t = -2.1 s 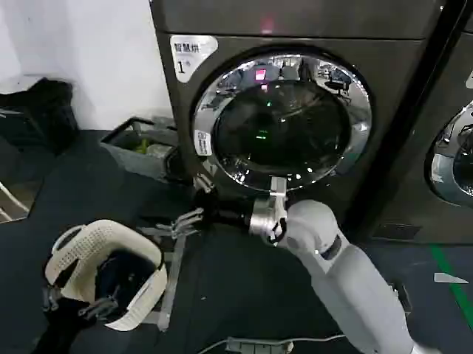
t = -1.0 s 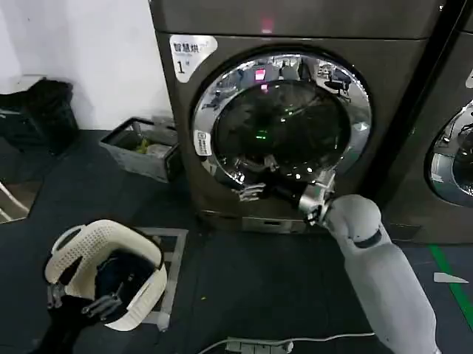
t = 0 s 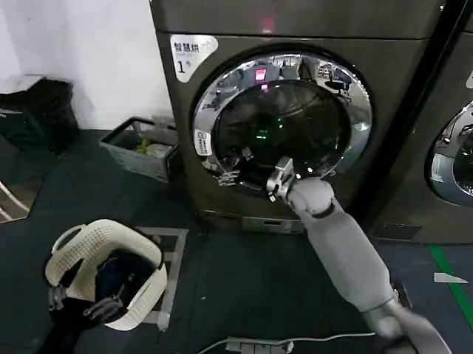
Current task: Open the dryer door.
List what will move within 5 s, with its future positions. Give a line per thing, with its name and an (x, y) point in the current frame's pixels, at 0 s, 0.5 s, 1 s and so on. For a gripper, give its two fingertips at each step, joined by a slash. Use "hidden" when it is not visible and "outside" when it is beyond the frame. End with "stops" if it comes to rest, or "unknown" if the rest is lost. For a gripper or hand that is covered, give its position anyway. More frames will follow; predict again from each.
round chrome-rimmed dryer door: (282, 122) (282, 122) (281, 123) (281, 125) (280, 131) (280, 141) (279, 150) (290, 161) (303, 170) (316, 179) (328, 188)
left gripper: (83, 258)/(124, 285) (86, 259)/(126, 286) (88, 260)/(128, 287) (91, 261)/(130, 287) (95, 252)/(133, 275) (101, 237)/(138, 253) (106, 221)/(142, 232) (142, 203)/(168, 218) (175, 199)/(200, 217) (208, 194)/(232, 216) (241, 190)/(265, 215)
right gripper: (225, 150)/(206, 171) (220, 148)/(202, 167) (215, 150)/(196, 171) (210, 153)/(189, 175) (210, 163)/(192, 191) (213, 179)/(200, 216) (215, 195)/(208, 240) (231, 220)/(228, 270) (267, 223)/(263, 274) (303, 226)/(298, 278) (339, 229)/(333, 282)

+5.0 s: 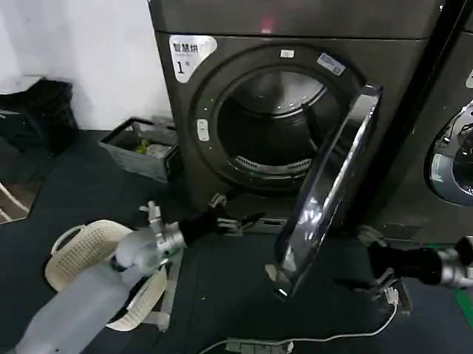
round chrome-rimmed dryer door: (328, 188) (333, 191) (346, 198) (363, 205) (386, 209) (412, 212) (433, 207) (445, 195) (449, 180) (446, 165) (446, 167)
left gripper: (241, 190)/(265, 215) (264, 198)/(285, 227) (283, 207)/(302, 240) (304, 215)/(319, 252) (329, 217)/(346, 256) (358, 212)/(377, 250) (399, 204)/(423, 240) (413, 182)/(441, 218) (388, 166)/(411, 197) (394, 166)/(420, 197) (394, 179)/(419, 217)
right gripper: (339, 229)/(333, 282) (409, 220)/(413, 266) outside outside outside outside outside outside outside outside outside

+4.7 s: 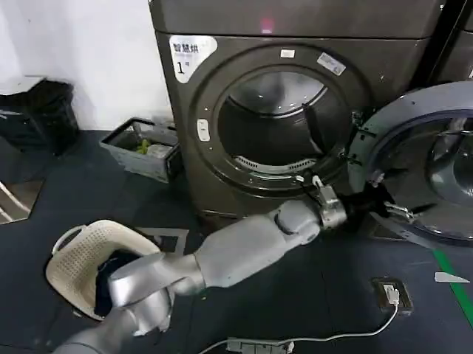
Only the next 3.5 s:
left gripper: (408, 170)/(437, 204) (384, 185)/(408, 225) (312, 193)/(327, 235) (230, 213)/(240, 251) (153, 229)/(159, 265) (107, 230)/(111, 271) (97, 229)/(95, 274) (87, 229)/(78, 278)

